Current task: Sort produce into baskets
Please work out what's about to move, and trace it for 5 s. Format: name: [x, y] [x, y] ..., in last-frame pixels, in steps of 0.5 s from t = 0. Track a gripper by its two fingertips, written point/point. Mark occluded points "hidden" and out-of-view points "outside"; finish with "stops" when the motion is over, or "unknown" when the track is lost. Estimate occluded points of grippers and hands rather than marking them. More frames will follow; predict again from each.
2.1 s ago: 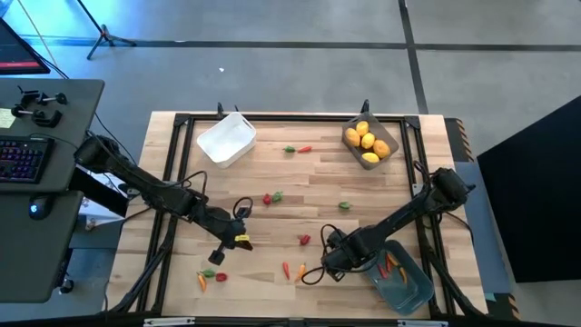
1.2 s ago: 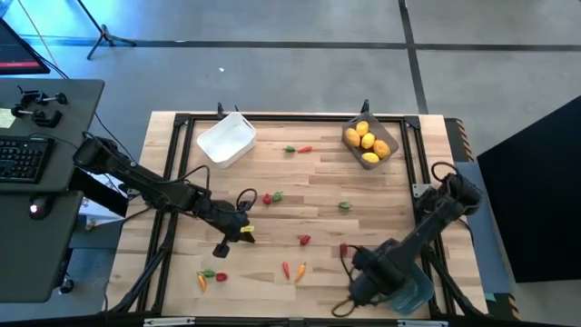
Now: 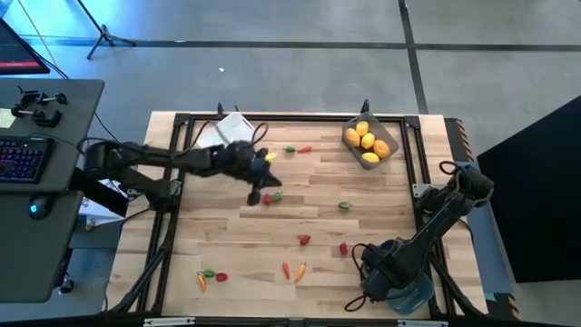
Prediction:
blue plastic basket: [399, 277] [399, 277] [398, 277] [390, 274] [385, 272] stops
slim red chili pepper: [304, 149] [304, 149] [304, 149] [304, 149] [304, 149] [304, 149] [305, 149] [306, 149] [308, 151] [330, 179] [366, 250]
robot's left gripper: [281, 184]/[281, 184] [298, 154]/[298, 156] [301, 140]/[301, 147] [287, 152]/[286, 153] [293, 144]/[293, 144] [285, 142]/[285, 142] [283, 151]/[283, 151] [284, 163]/[284, 163] [286, 167]/[286, 167] [286, 170]/[286, 170] [288, 181]/[288, 181]
robot's right gripper: [386, 275]/[390, 267] [378, 270]/[383, 262] [373, 265]/[377, 257] [347, 245]/[351, 238] [322, 190]/[322, 190] [314, 157]/[315, 156] [308, 151]/[311, 143] [307, 149]/[308, 144] [312, 151]/[312, 151] [338, 182]/[338, 181] [373, 253]/[373, 253]

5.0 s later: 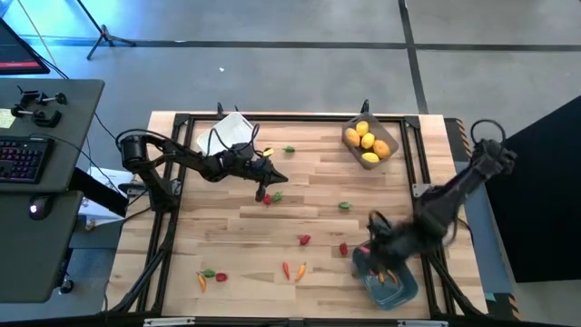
slim red chili pepper: [366, 250] hidden hidden hidden hidden hidden hidden hidden hidden [384, 259] [384, 259]
slim orange chili pepper: [202, 282] [202, 282] [202, 282] [202, 282] [202, 282] hidden hidden hidden [301, 250] [314, 229] [318, 217]
robot's left gripper: [288, 181]/[288, 181] [293, 194]/[293, 194] [294, 217]/[294, 217] [289, 248]/[289, 248] [231, 278]/[231, 278] [204, 283]/[201, 287] [203, 280]/[198, 286] [209, 280]/[209, 281] [289, 261]/[289, 261] [315, 228]/[315, 228] [319, 219]/[319, 219]
robot's right gripper: [373, 253]/[373, 253] [380, 270]/[380, 270] [382, 268]/[382, 268] [390, 259]/[390, 258] [385, 257]/[386, 244] [378, 247]/[378, 233] [382, 248]/[383, 234] [389, 257]/[391, 243] [358, 257]/[358, 241] [325, 239]/[326, 228] [317, 223]/[317, 218]

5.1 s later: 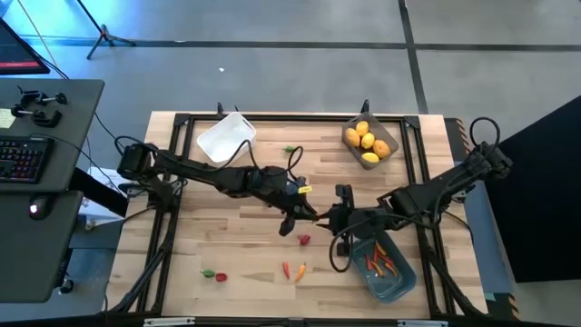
slim orange chili pepper: [318, 215] [317, 212] [318, 211] [320, 209] [320, 209] hidden hidden hidden [379, 257] stops
robot's left gripper: [319, 219]/[319, 219] [317, 213]/[317, 213] [318, 216]/[318, 216] [320, 213]/[320, 213] [321, 209]/[319, 215] [315, 203]/[312, 214] [302, 206]/[299, 217] [289, 224]/[285, 235] [280, 258]/[273, 267] [288, 263]/[281, 272] [287, 265]/[284, 268]
robot's right gripper: [317, 223]/[317, 218] [325, 215]/[325, 205] [323, 217]/[322, 206] [319, 210]/[319, 208] [324, 210]/[324, 210] [360, 244]/[360, 244] [376, 256]/[377, 255] [365, 252]/[370, 242] [334, 239]/[339, 226] [331, 237]/[335, 224] [330, 238]/[334, 224]

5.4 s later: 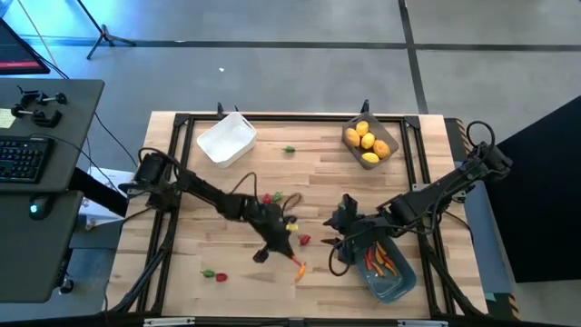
slim red chili pepper: [295, 260] [305, 242] [310, 233] [312, 233] hidden [369, 278] stops
robot's left gripper: [293, 257]/[293, 257] [304, 242]/[304, 242] [308, 232]/[308, 232] [308, 232]/[308, 233] [314, 224]/[309, 231] [308, 229]/[305, 237] [296, 239]/[293, 245] [289, 245]/[287, 249] stops
robot's right gripper: [322, 240]/[324, 225] [317, 243]/[317, 227] [315, 242]/[315, 229] [313, 234]/[313, 234] [330, 243]/[330, 243] [373, 264]/[373, 264] [376, 266]/[379, 261] [340, 256]/[342, 242] [307, 272]/[305, 259] [304, 275]/[300, 263] [303, 270]/[302, 269]

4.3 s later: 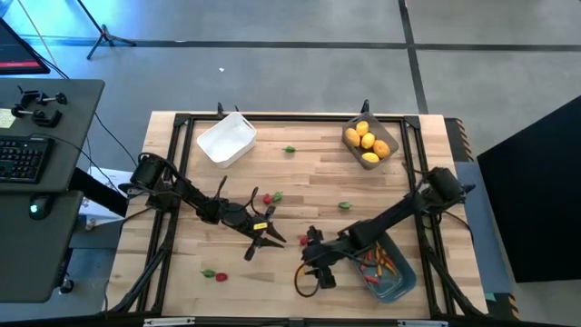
slim orange chili pepper: [300, 272] [301, 270] [313, 268] [342, 272] hidden hidden hidden hidden hidden hidden hidden
robot's left gripper: [286, 243]/[284, 247] [286, 243]/[284, 247] [288, 238]/[287, 242] [289, 235]/[288, 239] [290, 232]/[289, 236] [303, 236]/[303, 241] [300, 227]/[303, 240] [301, 230]/[304, 245] [305, 231]/[307, 245] [305, 230]/[306, 233] [280, 176]/[280, 177]
robot's right gripper: [305, 274]/[302, 261] [302, 273]/[300, 266] [311, 266]/[311, 265] [368, 277]/[368, 277] [384, 266]/[384, 266] [377, 268]/[385, 261] [374, 266]/[383, 258] [373, 264]/[382, 256] [374, 264]/[382, 256] [375, 267]/[384, 258] [361, 255]/[369, 245]

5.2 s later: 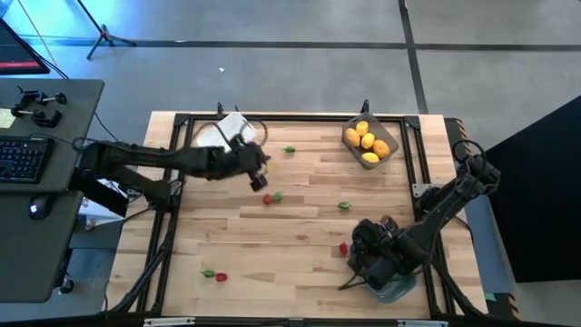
robot's left gripper: [265, 157]/[265, 158] [237, 140]/[237, 140] [238, 134]/[239, 135] [240, 130]/[244, 135] [256, 152]/[258, 158] [266, 186]/[268, 196] [277, 190]/[281, 202] [279, 190]/[282, 198] [273, 162]/[273, 164] [234, 136]/[235, 137] [233, 136]/[238, 140]
robot's right gripper: [353, 246]/[362, 236] [337, 224]/[345, 213] [327, 209]/[334, 198] [318, 202]/[325, 191] [305, 205]/[311, 195] [304, 202]/[310, 192] stops

